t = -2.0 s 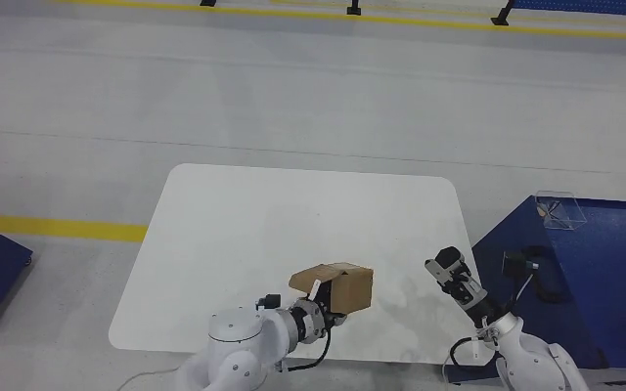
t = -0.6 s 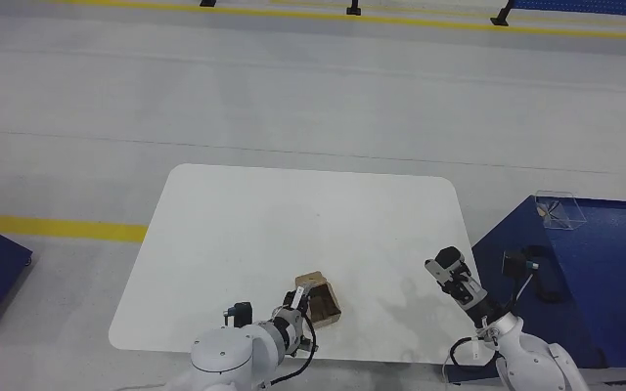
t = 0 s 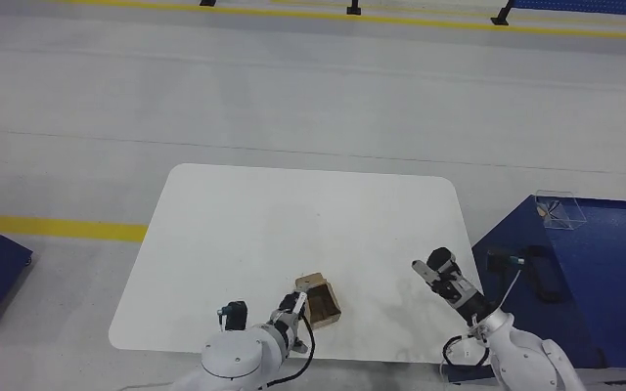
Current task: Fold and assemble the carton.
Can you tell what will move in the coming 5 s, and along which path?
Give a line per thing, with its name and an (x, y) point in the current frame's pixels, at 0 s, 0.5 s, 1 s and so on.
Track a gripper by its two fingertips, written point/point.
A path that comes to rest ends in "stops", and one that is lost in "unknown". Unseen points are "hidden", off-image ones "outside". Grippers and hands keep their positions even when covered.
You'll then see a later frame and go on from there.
small brown cardboard carton: (319, 301) (319, 301) (319, 301) (319, 301) (319, 301) (320, 302) (321, 302) (321, 301) (321, 299) (310, 279) (303, 274)
robot's left gripper: (297, 343)/(306, 279) (252, 333)/(294, 295) (259, 321)/(306, 288) (265, 316)/(312, 284) (255, 329)/(300, 296) (278, 321)/(308, 302) (279, 320)/(317, 298) (284, 306)/(326, 274) (278, 307)/(321, 274) stops
robot's right gripper: (414, 263)/(434, 252) (338, 289)/(384, 267) (326, 295)/(371, 273) (322, 295)/(367, 274) (326, 296)/(372, 275) (327, 298)/(372, 276) (327, 296)/(372, 275) (328, 277)/(375, 256) (351, 326)/(388, 290) (328, 291)/(370, 267) (323, 266)/(366, 252)

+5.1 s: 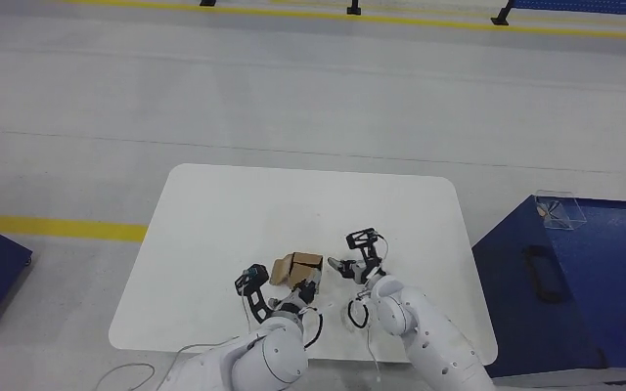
small brown cardboard carton: (301, 273) (301, 273) (301, 273) (299, 273) (298, 273) (307, 275) (316, 276) (325, 278) (330, 280) (335, 282) (339, 282)
robot's left gripper: (279, 303)/(320, 269) (290, 280)/(309, 245) (282, 286)/(258, 255) (282, 282)/(262, 253) (272, 276)/(254, 247) (277, 254)/(257, 236) (272, 251)/(258, 226) (305, 280)/(308, 245) (309, 289)/(313, 255) (309, 287)/(320, 261) (320, 292)/(331, 274)
robot's right gripper: (328, 260)/(371, 247) (338, 253)/(382, 243) (313, 251)/(361, 234) (299, 257)/(345, 236) (295, 261)/(341, 239) (297, 258)/(343, 236) (339, 240)/(390, 230) (346, 240)/(397, 232) (345, 241)/(396, 234) (351, 250)/(400, 242) (351, 254)/(399, 243)

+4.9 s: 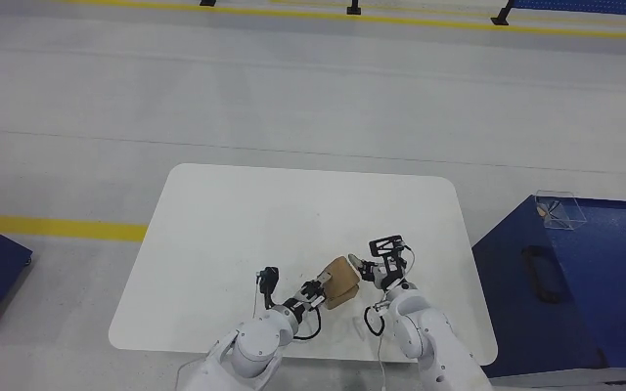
robot's left gripper: (318, 291)/(329, 272) (322, 290)/(331, 274) (322, 294)/(331, 277) (321, 295)/(332, 278) (320, 295)/(331, 278) (320, 291)/(330, 275) (321, 292)/(331, 276) (319, 295)/(331, 279) (317, 294)/(329, 277) (310, 288)/(328, 263) (308, 259)/(355, 293)

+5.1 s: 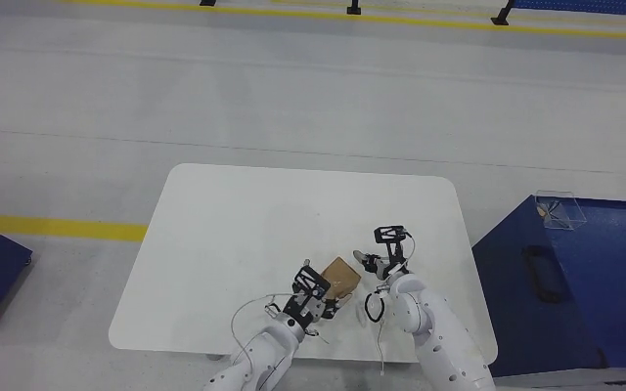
small brown cardboard carton: (339, 281) (344, 274) (340, 273) (330, 276) (319, 280) (317, 282) (322, 281) (336, 282) (327, 283) (318, 283) (315, 283)
robot's left gripper: (307, 260)/(352, 297) (325, 271)/(345, 289) (332, 270)/(334, 272) (302, 267)/(348, 297) (292, 270)/(340, 300) (288, 267)/(332, 299) (301, 272)/(323, 288) (314, 280)/(335, 281) (276, 284)/(303, 260) (304, 264)/(337, 278) (321, 282)/(321, 282)
robot's right gripper: (354, 252)/(399, 248) (354, 252)/(399, 248) (366, 248)/(412, 247) (350, 252)/(395, 245) (316, 256)/(359, 240) (325, 247)/(367, 235) (353, 241)/(397, 237) (369, 232)/(412, 235) (359, 237)/(403, 236) (353, 244)/(397, 242) (353, 244)/(397, 242)

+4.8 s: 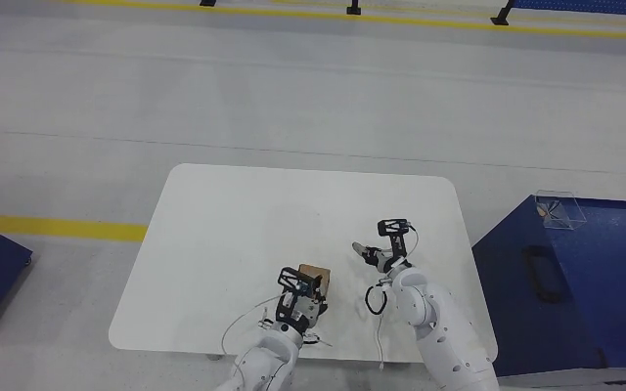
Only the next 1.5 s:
robot's left gripper: (322, 276)/(323, 277) (324, 280)/(324, 280) (321, 277)/(322, 277) (300, 265)/(325, 273)

